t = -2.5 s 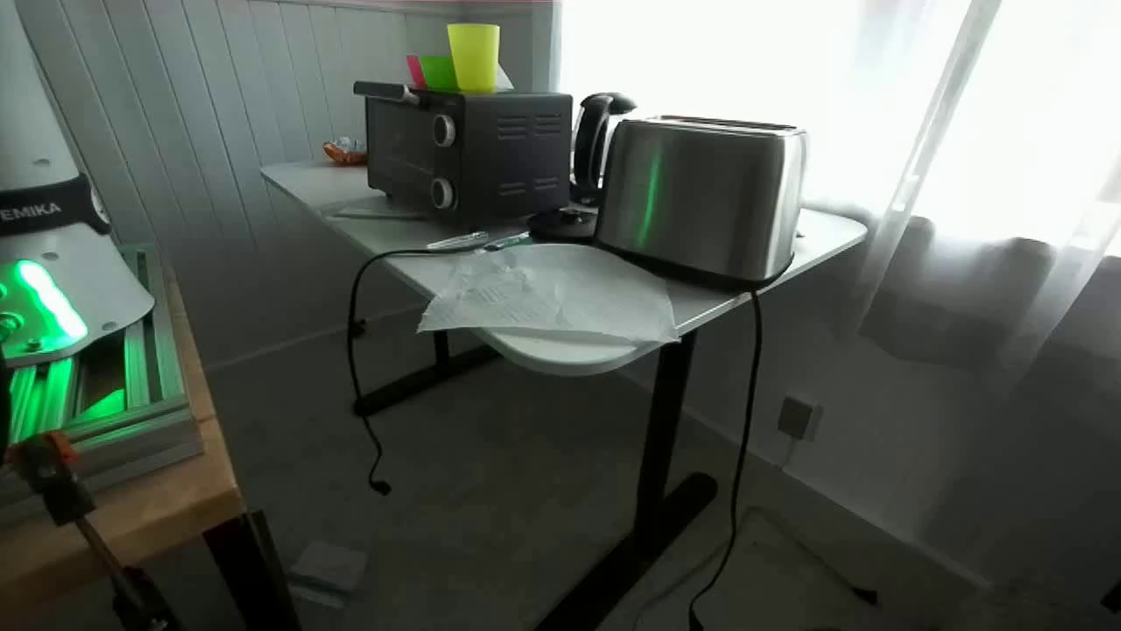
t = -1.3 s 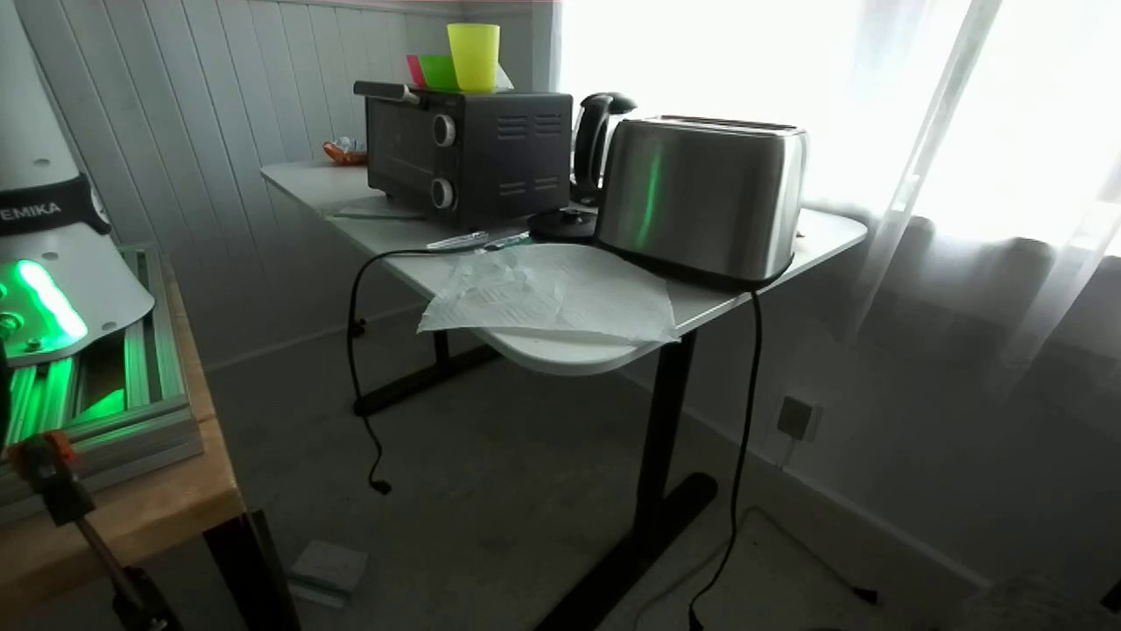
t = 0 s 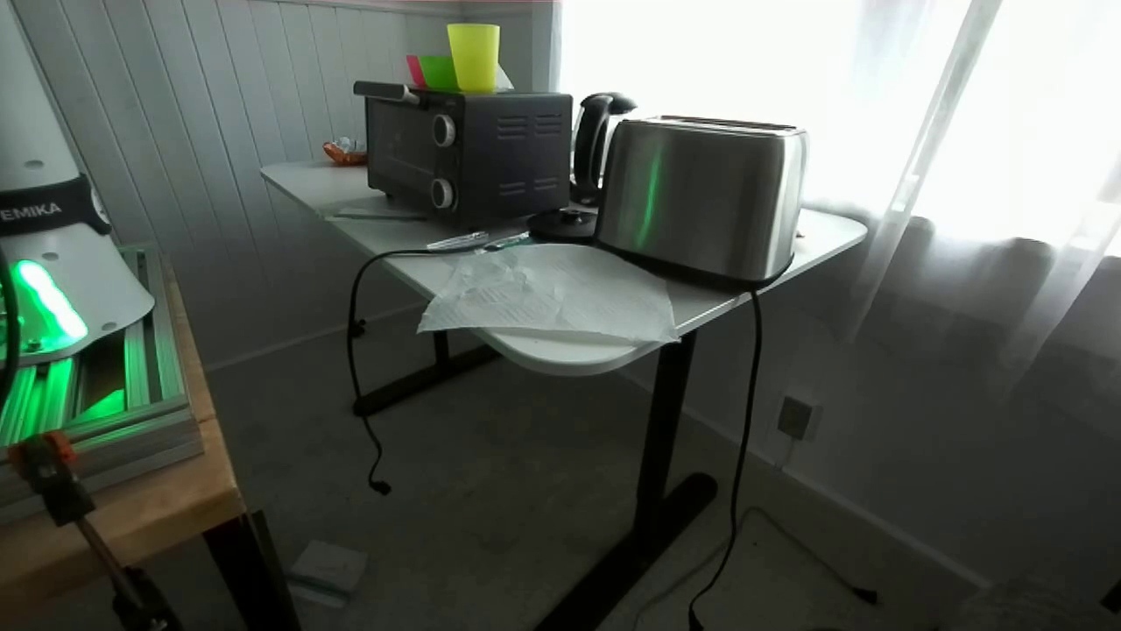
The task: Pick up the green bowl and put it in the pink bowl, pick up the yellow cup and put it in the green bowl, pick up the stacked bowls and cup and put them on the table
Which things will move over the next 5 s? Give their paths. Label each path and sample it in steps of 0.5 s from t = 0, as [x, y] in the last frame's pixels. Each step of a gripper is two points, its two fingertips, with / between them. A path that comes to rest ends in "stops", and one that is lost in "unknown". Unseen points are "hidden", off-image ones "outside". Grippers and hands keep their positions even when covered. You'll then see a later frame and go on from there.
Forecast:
green bowl: [454, 74] [454, 74] [454, 74] [454, 74] [454, 74] [455, 72] [452, 52] [453, 19] [413, 16] [404, 21] [412, 33]
gripper: outside [380, 11]/[382, 6] [403, 30]/[420, 25] [407, 45]/[430, 36] [416, 71]/[433, 61] [428, 73]/[435, 69] [441, 52]/[442, 51] [444, 22]/[445, 21] [406, 22]/[406, 21] [401, 22]/[401, 21] [418, 33]/[418, 32]

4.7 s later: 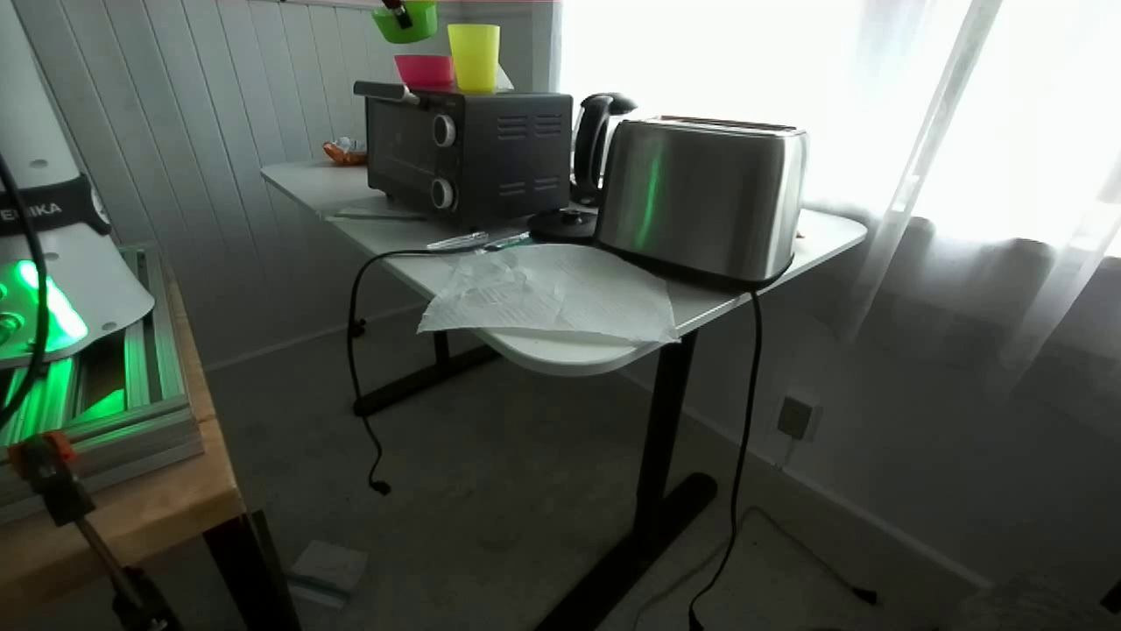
green bowl: [405, 23] [416, 38] [428, 53] [434, 60] stops
yellow cup: [475, 58] [475, 58] [475, 58] [475, 58] [475, 58] [475, 58] [475, 58] [466, 54] [452, 31] [436, 2] [417, 15]
gripper: [406, 26]/[406, 26] [423, 39]/[423, 38] [428, 54]/[427, 53] [443, 48]/[443, 45] [462, 7]/[468, 1] outside [446, 28]/[465, 33] [448, 52]/[454, 51] [444, 27]/[444, 27] outside [408, 13]/[408, 12]

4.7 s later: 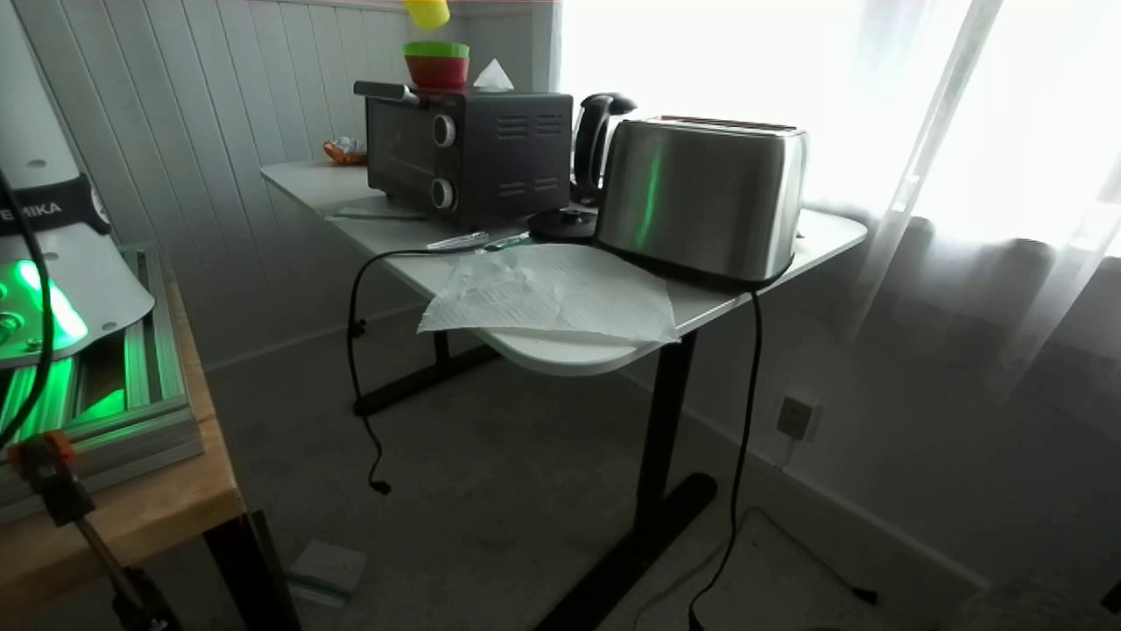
green bowl: [436, 60] [436, 67] [436, 67] [436, 67] [436, 67] [423, 63] [387, 53] [352, 42] [345, 40] [325, 70] [327, 107]
pink bowl: [438, 72] [438, 72] [438, 72] [438, 72] [437, 72] [424, 68] [389, 58] [354, 48] [347, 46] [327, 77] [329, 113]
yellow cup: [424, 2] [413, 26] [427, 53] [427, 52] [423, 51] [412, 47] [380, 36] [348, 25] [342, 24] [324, 57] [327, 95]
gripper: outside [407, 20]/[407, 20] [414, 31]/[414, 28] [411, 47]/[412, 39] [410, 65]/[412, 58] [410, 65]/[411, 62] [388, 45]/[388, 43] [350, 41]/[349, 39] [351, 43]/[350, 42] [331, 75]/[330, 73] [333, 115]/[332, 113]

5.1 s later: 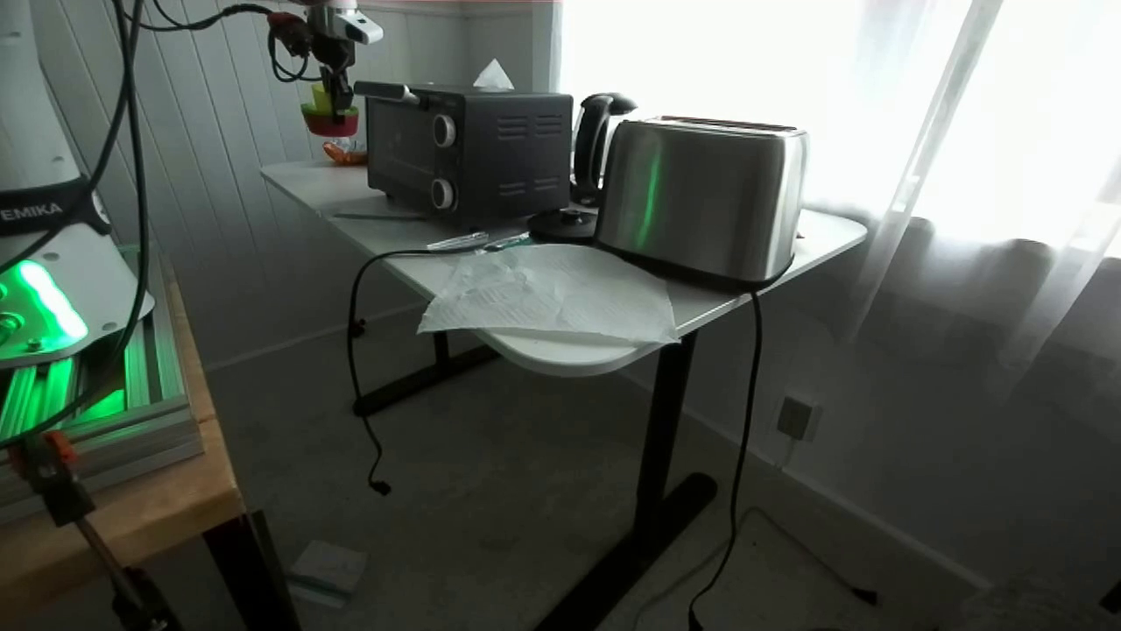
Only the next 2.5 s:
green bowl: [329, 117] [331, 136] [329, 149] [331, 163] stops
pink bowl: [331, 123] [333, 141] [331, 154] [331, 167] stops
yellow cup: [329, 105] [329, 124] [329, 137] [328, 153] stops
gripper: [337, 123]/[336, 121] [336, 141]/[335, 140] [334, 153]/[334, 151] [335, 160]/[333, 156] [346, 136]/[338, 124] [335, 86]/[313, 69]

